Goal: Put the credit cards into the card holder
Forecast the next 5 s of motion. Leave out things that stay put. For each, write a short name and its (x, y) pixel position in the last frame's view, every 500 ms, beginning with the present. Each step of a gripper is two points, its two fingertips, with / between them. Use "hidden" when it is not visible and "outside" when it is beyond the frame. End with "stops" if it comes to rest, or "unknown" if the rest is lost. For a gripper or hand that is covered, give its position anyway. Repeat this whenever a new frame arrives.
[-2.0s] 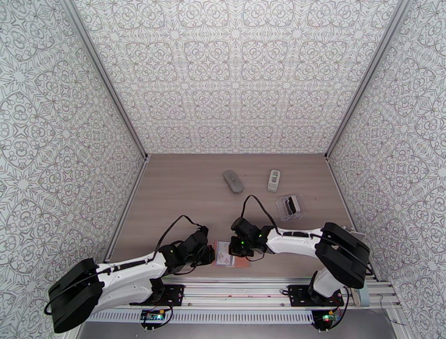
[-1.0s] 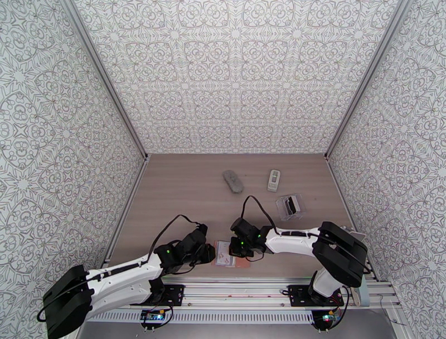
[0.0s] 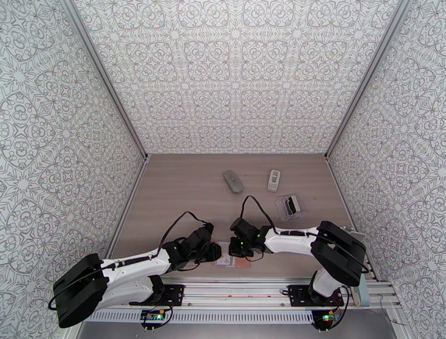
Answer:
pink card holder: (231, 255) (231, 255) (231, 255) (231, 255) (231, 255) (232, 255) (232, 255) (233, 255) (237, 256) (239, 256) (240, 256)
left gripper: (220, 255)/(220, 251) (220, 255)/(220, 251) (220, 255)/(220, 252) (221, 255)/(221, 252) (221, 255)/(221, 252) (223, 255)/(223, 252) (225, 254)/(225, 251) (232, 255)/(232, 252) (242, 255)/(242, 252) (246, 255)/(246, 252) (246, 255)/(246, 252)
right gripper: (233, 255)/(233, 253) (233, 255)/(233, 253) (233, 255)/(233, 253) (233, 255)/(233, 253) (233, 255)/(233, 253) (233, 255)/(233, 252) (234, 254)/(234, 252) (241, 253)/(241, 250) (247, 253)/(247, 250) (251, 252)/(251, 250) (253, 252)/(253, 249)

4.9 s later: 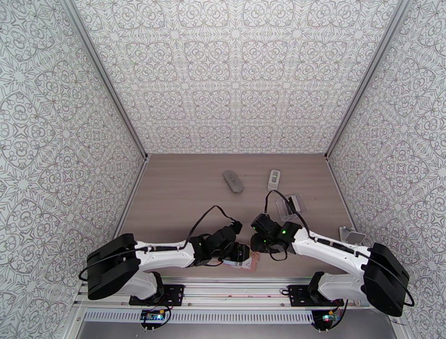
left gripper: (249, 255)/(249, 253) (234, 252)/(234, 249) (226, 251)/(226, 248) (224, 250)/(224, 247) stops
right gripper: (254, 252)/(254, 249) (250, 252)/(250, 250) (245, 249)/(245, 246) (245, 235)/(245, 233) (259, 224)/(261, 221) (282, 211)/(286, 210) (290, 206)/(295, 204) stops

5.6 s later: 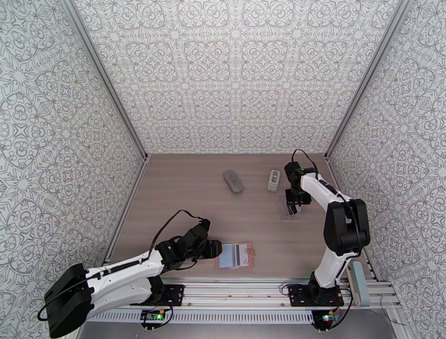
black credit card: (293, 205) (294, 205) (295, 206) (296, 206) (298, 206) (300, 206) (302, 203) (292, 200) (266, 208) (251, 217) (237, 227)
left gripper: (222, 250)/(222, 248) (222, 250)/(222, 248) (222, 250)/(222, 248) (222, 250)/(222, 248) (223, 250)/(223, 247) (223, 250)/(223, 247) (223, 250)/(223, 247) (224, 247)/(224, 246) (227, 242)/(226, 244) (228, 241)/(227, 240) (229, 240)/(228, 237)
right gripper: (291, 204)/(295, 203) (291, 204)/(296, 203) (292, 204)/(297, 203) (293, 204)/(297, 203) (296, 204)/(298, 203) (298, 203)/(300, 203) (300, 201)/(302, 201) (292, 199)/(293, 200) (269, 206)/(269, 208) (256, 216)/(256, 217) (242, 226)/(243, 227)

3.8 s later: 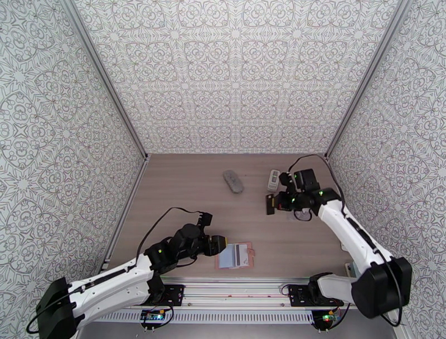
black credit card: (270, 204) (256, 214) (242, 224) (231, 232) (232, 233) (233, 233) (233, 234) (234, 235) (237, 236) (240, 246) (238, 249)
left gripper: (226, 243)/(226, 245) (227, 242)/(227, 241) (228, 241)/(227, 238) (229, 240)/(228, 235) (229, 239)/(228, 237) (230, 239)/(229, 237) (229, 239)/(229, 236) (229, 239)/(228, 235) (221, 239)/(219, 238) (221, 246)/(219, 248) (222, 250)/(221, 252)
right gripper: (273, 202)/(274, 204) (260, 212)/(260, 214) (247, 222)/(247, 224) (236, 231)/(237, 231) (236, 233)/(239, 229) (237, 233)/(240, 228) (238, 234)/(240, 230) (238, 234)/(240, 231) (240, 236)/(241, 235) (243, 244)/(243, 246) (241, 247)/(242, 248)

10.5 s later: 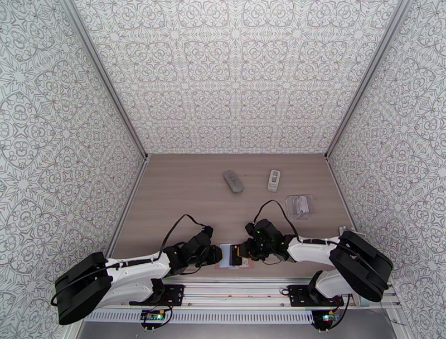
black credit card: (236, 255) (236, 255) (236, 255) (235, 255) (234, 255) (233, 255) (231, 255) (228, 256) (226, 256) stops
right gripper: (238, 250)/(242, 254) (239, 250)/(243, 254) (241, 252)/(243, 254) (240, 253)/(242, 253) (239, 254)/(240, 253) (237, 255)/(238, 253) (235, 256)/(236, 254) (233, 256)/(234, 254) stops

